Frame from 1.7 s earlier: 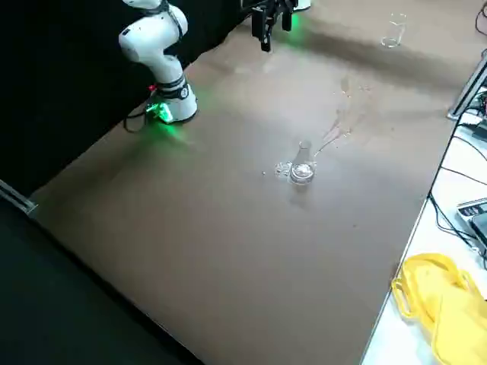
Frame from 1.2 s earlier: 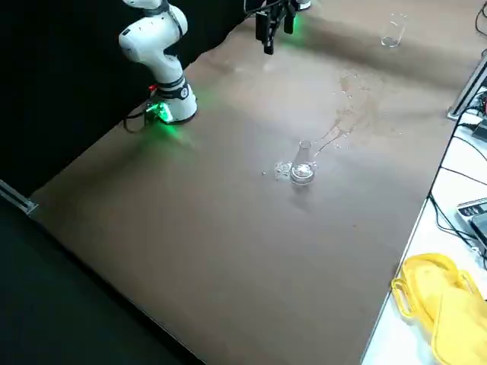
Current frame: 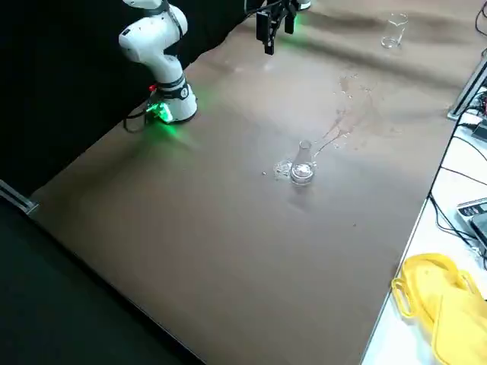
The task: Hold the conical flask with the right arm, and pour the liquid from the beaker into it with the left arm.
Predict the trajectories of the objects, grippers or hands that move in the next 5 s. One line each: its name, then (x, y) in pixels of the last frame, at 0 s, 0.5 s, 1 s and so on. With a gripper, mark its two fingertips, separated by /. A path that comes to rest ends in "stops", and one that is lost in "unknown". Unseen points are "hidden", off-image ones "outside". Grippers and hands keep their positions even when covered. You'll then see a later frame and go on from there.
glass beaker: (394, 31) (394, 31) (394, 31) (394, 31) (394, 31) (395, 32) (395, 33) (397, 32) (402, 25) (409, 11) (404, 7)
left gripper: (269, 54)/(290, 33) (270, 54)/(290, 33) (270, 54)/(290, 33) (271, 51)/(287, 30) (272, 49)/(285, 27) (271, 49)/(284, 27) (270, 49)/(283, 27) (269, 49)/(283, 27) (270, 49)/(283, 28) (270, 50)/(284, 28) (274, 71)/(285, 49)
right gripper: outside outside (394, 13)/(415, 19) (391, 19)/(411, 26) (388, 25)/(408, 31) (387, 27)/(407, 33) (386, 29)/(406, 35) (388, 28)/(409, 34) (393, 20)/(413, 28) (400, 7)/(420, 15) (395, 3)/(415, 10)

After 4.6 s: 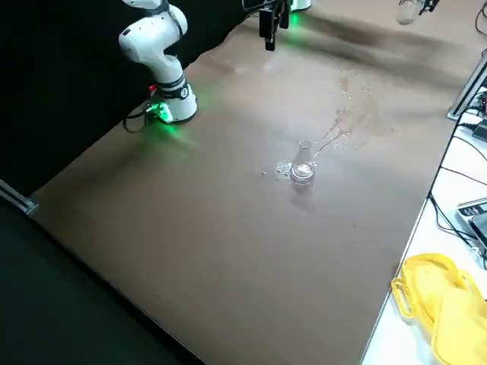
glass beaker: (410, 8) (402, 6) (394, 4) (388, 3) (385, 5) stops
left gripper: (270, 50)/(284, 28) (275, 76)/(285, 55) (280, 101)/(286, 81) (288, 125)/(288, 106) (303, 144)/(295, 124) (309, 149)/(293, 132) (312, 151)/(291, 138) (315, 152)/(291, 142) (313, 153)/(291, 144) (312, 154)/(290, 145) (314, 151)/(295, 143)
right gripper: (401, 4)/(421, 12) (394, 2)/(413, 10) (387, 1)/(405, 7) (381, 0)/(398, 6) (377, 1)/(395, 9) (376, 1)/(394, 10) stops

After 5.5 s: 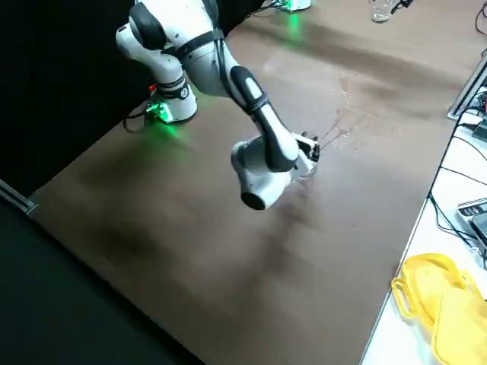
glass conical flask: (306, 160) (324, 139) (342, 117) (355, 97) (358, 81) (360, 64) hidden hidden hidden hidden hidden
glass beaker: (381, 8) (379, 9) (377, 11) (376, 13) (375, 14) (374, 15) (374, 16) (374, 17) (374, 17) stops
left gripper: (317, 147)/(301, 141) (334, 126)/(319, 120) (351, 105)/(338, 99) (364, 85)/(351, 80) (366, 69)/(354, 64) (369, 53)/(357, 48) (368, 51)/(356, 46) stops
right gripper: (374, 3)/(392, 12) (371, 4)/(390, 14) (369, 5)/(387, 16) (367, 5)/(385, 18) (366, 6)/(384, 20) (365, 6)/(383, 21) (364, 8)/(383, 23) stops

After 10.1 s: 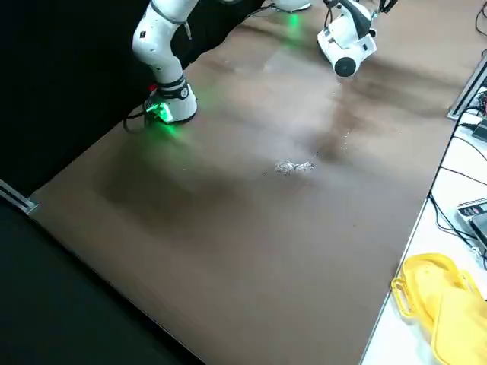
glass conical flask: hidden hidden (361, 73) (350, 101) (335, 123) (316, 138) (297, 154) (289, 160) stops
glass beaker: (368, 4) hidden hidden hidden (412, 8) (406, 17) (401, 27) (398, 31) stops
left gripper: (363, 40)/(351, 36) (366, 49)/(354, 45) (369, 59)/(357, 54) (359, 87)/(345, 82) (345, 110)/(330, 105) (326, 125)/(310, 120) (307, 141)/(289, 135) (301, 147)/(281, 141) (305, 148)/(282, 140) (311, 144)/(292, 132) (321, 134)/(314, 116)
right gripper: (360, 0)/(378, 13) outside outside outside (404, 4)/(424, 12) (398, 13)/(418, 21) (393, 22)/(412, 29) (390, 27)/(409, 34) stops

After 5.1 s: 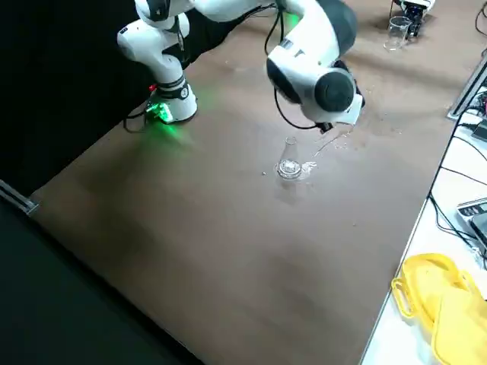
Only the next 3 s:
left gripper: (323, 132)/(317, 114) (324, 111)/(329, 94) (319, 85)/(329, 67) (311, 58)/(323, 38) (303, 31)/(318, 9) (295, 30)/(312, 9) (290, 32)/(307, 13)
right gripper: (388, 28)/(409, 36) (401, 7)/(421, 15) outside outside outside outside outside

